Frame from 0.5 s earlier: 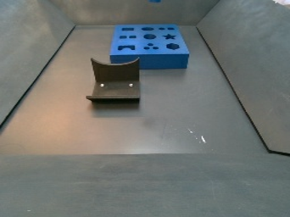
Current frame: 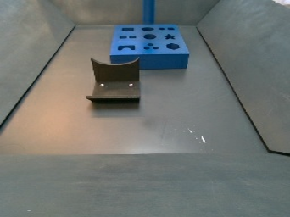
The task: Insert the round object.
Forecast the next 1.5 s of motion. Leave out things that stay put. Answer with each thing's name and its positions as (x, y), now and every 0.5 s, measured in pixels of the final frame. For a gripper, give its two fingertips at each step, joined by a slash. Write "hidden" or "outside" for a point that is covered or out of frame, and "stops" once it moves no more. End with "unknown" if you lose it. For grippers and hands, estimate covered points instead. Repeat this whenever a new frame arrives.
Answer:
blue cylindrical peg: (149, 11) (149, 17) (151, 20) (150, 22)
robot gripper: outside outside (143, 4)/(158, 4) (142, 15)/(158, 15)

